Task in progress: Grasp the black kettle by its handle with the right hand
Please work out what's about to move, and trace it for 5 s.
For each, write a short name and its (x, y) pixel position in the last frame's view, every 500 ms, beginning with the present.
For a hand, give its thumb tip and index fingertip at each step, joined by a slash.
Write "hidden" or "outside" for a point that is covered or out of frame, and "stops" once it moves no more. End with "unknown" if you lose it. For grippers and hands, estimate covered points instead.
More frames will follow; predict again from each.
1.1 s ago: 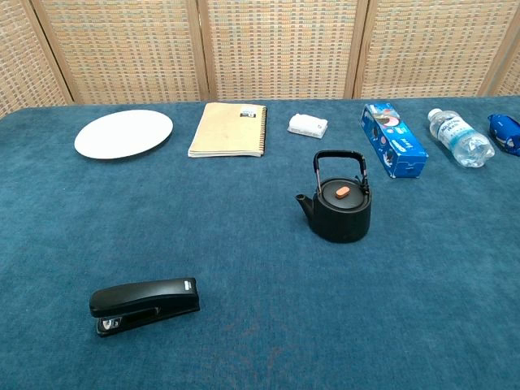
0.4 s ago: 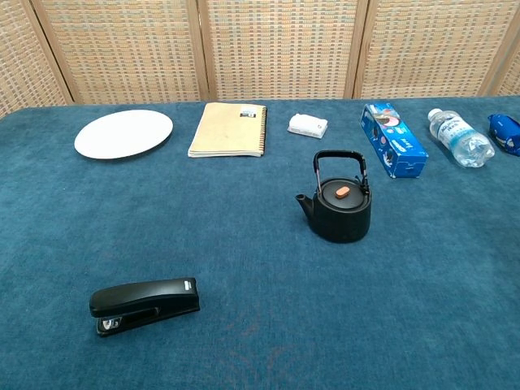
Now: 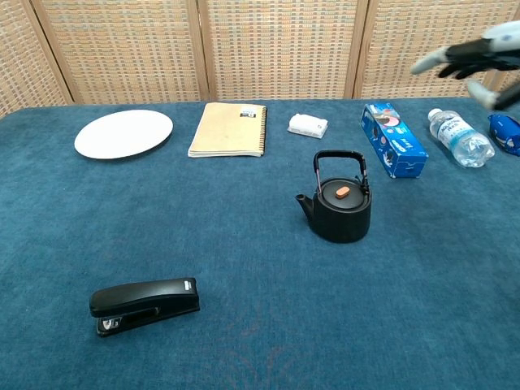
five-fingered robot hand: (470, 85)/(412, 71) (397, 104)/(360, 106) (367, 126)/(337, 135) (355, 138)/(330, 150) (357, 132)/(330, 151) (373, 134)/(339, 159) (389, 182)/(334, 124) (384, 249)/(327, 187) (371, 252)/(331, 203) (381, 258)/(343, 214) (381, 267)/(345, 222)

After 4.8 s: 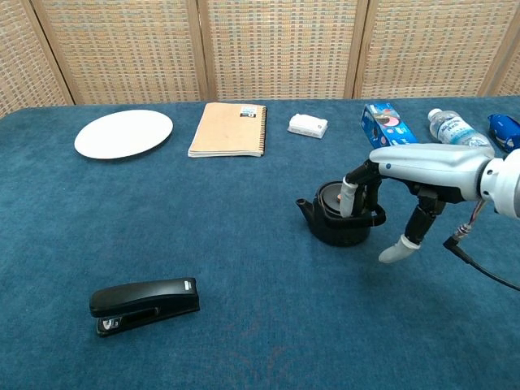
black kettle: (340, 213) (340, 214) (340, 216) (338, 221) (344, 218) (356, 215) (365, 206) (363, 192) (373, 182) (382, 184) (349, 146)
five-fingered robot hand: (381, 258)/(345, 216) (382, 276)/(346, 232) (377, 279)/(357, 242) (360, 263)/(382, 224) (348, 237)/(381, 193) (340, 212)/(385, 170) (336, 188)/(391, 155) (344, 160)/(388, 148) (355, 145)/(395, 141) (354, 144)/(397, 139) (316, 102)/(360, 92)

